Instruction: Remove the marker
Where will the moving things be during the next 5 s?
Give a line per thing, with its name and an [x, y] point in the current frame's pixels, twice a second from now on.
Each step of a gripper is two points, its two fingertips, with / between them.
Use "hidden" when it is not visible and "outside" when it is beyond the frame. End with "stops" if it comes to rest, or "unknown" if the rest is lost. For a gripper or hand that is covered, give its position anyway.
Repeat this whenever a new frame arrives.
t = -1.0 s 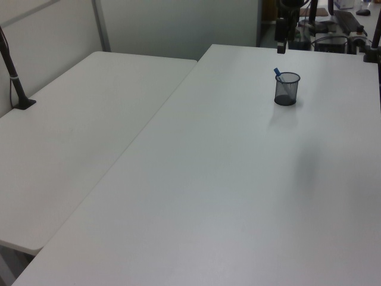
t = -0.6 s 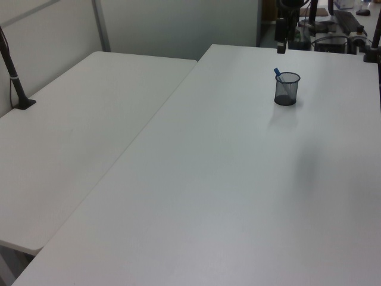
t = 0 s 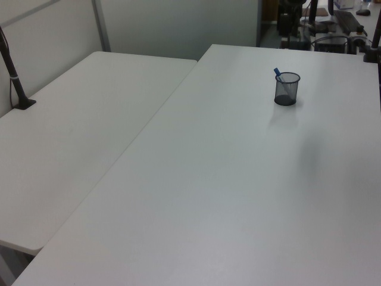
blue and white marker: [285, 85] [285, 85] [285, 85] [285, 85] [285, 85] [285, 85] [285, 84] [286, 78] [288, 63] [285, 59] [278, 98]
gripper: [294, 36]/[286, 48] [297, 35]/[289, 45] [286, 51]/[277, 61] [281, 58]/[274, 66] [281, 65]/[274, 73] [279, 70]/[276, 75] [278, 72]/[277, 74] [279, 67]/[277, 69] [281, 51]/[280, 53] [277, 42]/[276, 44] [265, 79]/[264, 81]

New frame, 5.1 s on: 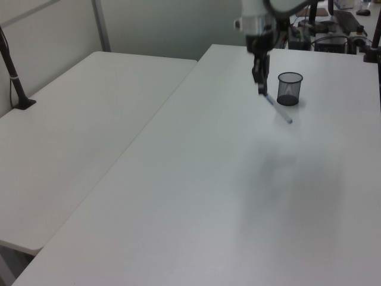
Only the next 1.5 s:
blue and white marker: [276, 107] [271, 149] [264, 165] [264, 165]
gripper: [264, 91]/[263, 93] [255, 139]/[254, 142] [248, 157]/[246, 162] [247, 119]/[239, 134]

